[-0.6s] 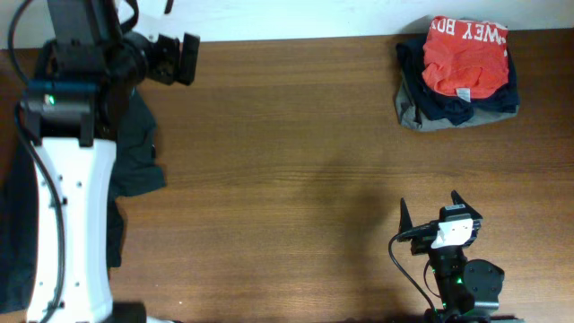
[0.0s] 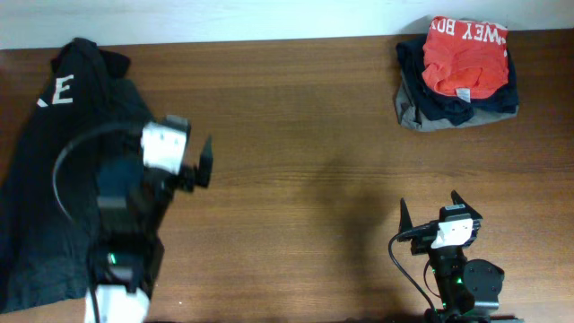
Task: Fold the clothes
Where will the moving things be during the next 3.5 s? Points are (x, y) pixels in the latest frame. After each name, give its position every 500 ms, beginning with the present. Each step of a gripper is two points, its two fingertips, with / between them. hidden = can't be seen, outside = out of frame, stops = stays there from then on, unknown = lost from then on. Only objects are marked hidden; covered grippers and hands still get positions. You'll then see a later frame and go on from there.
robot's left gripper: (158, 123)/(209, 138) (163, 185)/(212, 196) (154, 201)/(202, 208) stops

